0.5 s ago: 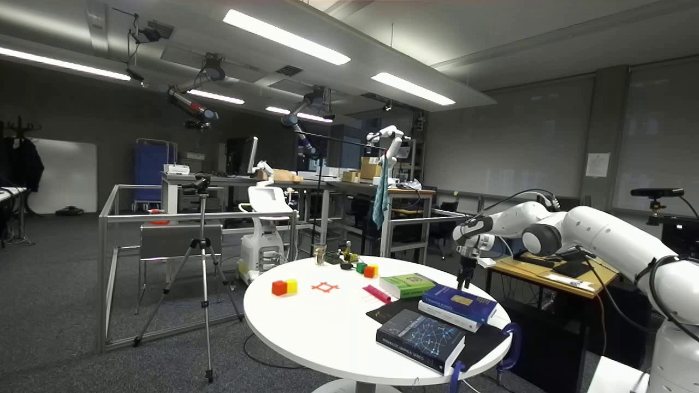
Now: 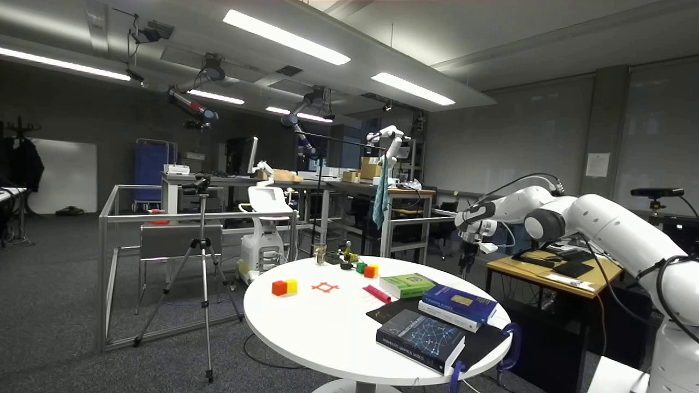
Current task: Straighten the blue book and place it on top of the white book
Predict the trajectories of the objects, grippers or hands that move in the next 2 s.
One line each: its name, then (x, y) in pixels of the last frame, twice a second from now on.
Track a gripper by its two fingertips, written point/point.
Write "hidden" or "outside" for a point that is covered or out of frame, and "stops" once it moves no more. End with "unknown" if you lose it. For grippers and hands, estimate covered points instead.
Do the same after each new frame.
gripper: (468, 272)/(462, 275) (473, 258)/(468, 261) (481, 252)/(477, 251) stops

